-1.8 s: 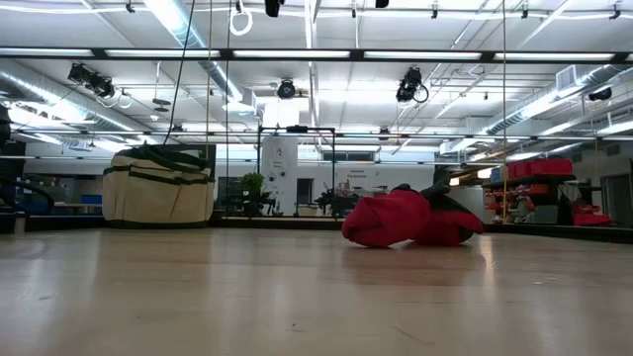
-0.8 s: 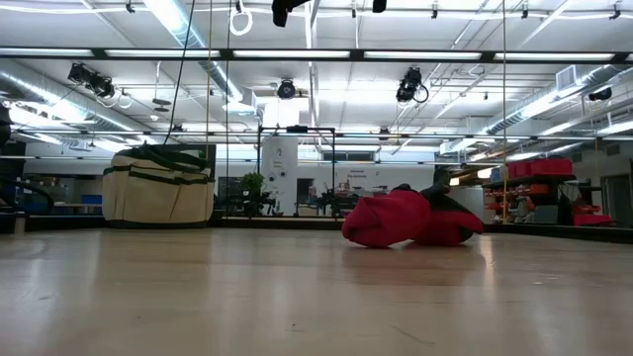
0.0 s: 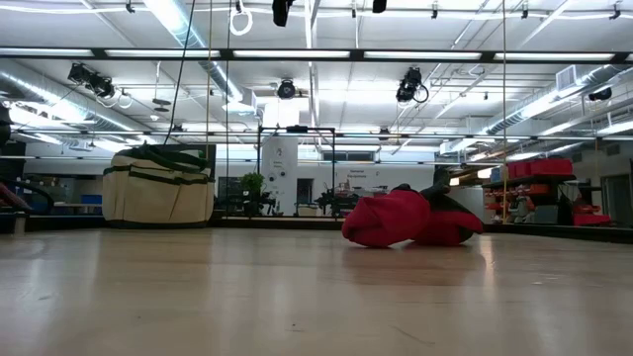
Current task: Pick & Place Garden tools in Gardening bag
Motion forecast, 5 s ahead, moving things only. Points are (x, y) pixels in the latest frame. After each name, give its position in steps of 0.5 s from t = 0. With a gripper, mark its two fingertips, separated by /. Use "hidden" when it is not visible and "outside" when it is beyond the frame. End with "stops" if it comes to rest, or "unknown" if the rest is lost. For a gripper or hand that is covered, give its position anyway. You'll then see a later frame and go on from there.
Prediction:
wooden-handled garden trowel: (315, 7) (308, 6) (301, 5) (296, 4) hidden hidden hidden (215, 40) (196, 75) (180, 97) (170, 111)
robot's left gripper: outside outside outside outside outside outside (238, 19)/(241, 14) (227, 48)/(230, 45) (206, 83)/(210, 81) (189, 99)/(194, 99) (180, 114)/(185, 115)

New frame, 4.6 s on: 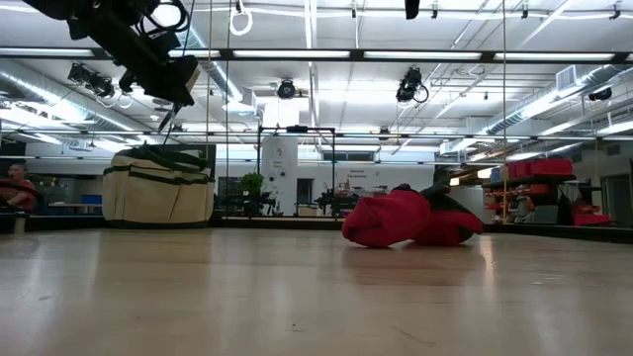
wooden-handled garden trowel: (178, 101) (168, 114) (176, 130) (176, 137) (175, 144) (175, 151) (174, 157) stops
robot's left gripper: (187, 104)/(192, 104) (180, 116)/(185, 116) (187, 131)/(192, 132) (182, 145)/(188, 146) (183, 145)/(189, 146) (183, 146)/(188, 147) (176, 148)/(189, 151) (185, 128)/(199, 131) (178, 139)/(193, 140) (182, 141)/(197, 141) (189, 149)/(204, 149)

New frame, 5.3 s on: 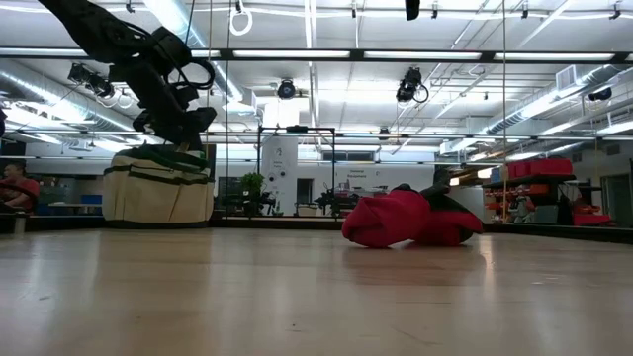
wooden-handled garden trowel: (175, 160) (175, 160) (175, 151) (166, 138) (160, 143) (156, 150) hidden hidden hidden hidden hidden
robot's left gripper: (191, 149)/(200, 149) (193, 149)/(198, 150) (193, 142)/(197, 142) (183, 125)/(187, 125) (176, 130)/(181, 131) (175, 140)/(180, 141) (172, 139)/(180, 141) (172, 132)/(186, 135) (205, 106)/(216, 105) (228, 97)/(235, 94) (242, 66)/(247, 60)

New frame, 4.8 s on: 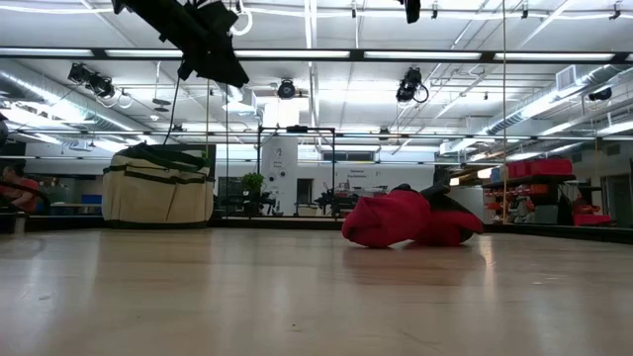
robot's left gripper: (242, 86)/(247, 82) (233, 29)/(236, 20) (222, 5)/outside (222, 6)/outside (222, 6)/outside (222, 7)/outside (219, 16)/(221, 7) stops
robot's right gripper: outside outside/(359, 4) (369, 22)/(370, 34) (392, 32)/(386, 47) (424, 55)/(412, 66) (444, 103)/(427, 109) (449, 155)/(424, 152) (460, 186)/(433, 180) (462, 194)/(434, 188) (462, 198)/(439, 190) (463, 169)/(445, 163)

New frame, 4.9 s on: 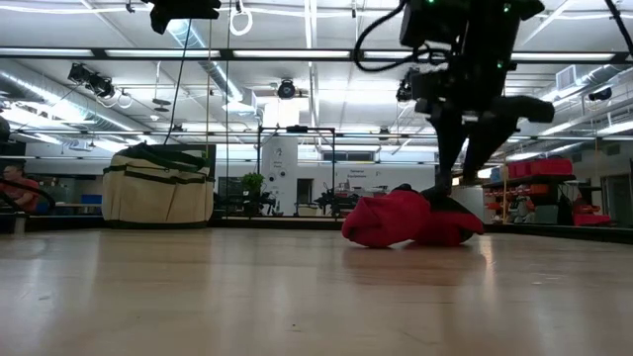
red and black gardening gloves: (411, 217) (411, 217) (411, 217) (411, 217) (411, 217) (411, 217) (411, 217) (411, 217) (411, 216) (411, 216) (400, 206)
robot's right gripper: (466, 180)/(445, 173) (457, 130)/(444, 131) (449, 125)/(447, 132) (437, 127)/(455, 136) (441, 144)/(466, 153) (420, 172)/(454, 192) (420, 184)/(450, 205) (425, 187)/(442, 199) (429, 190)/(436, 195) (428, 189)/(428, 189) (403, 167)/(403, 168)

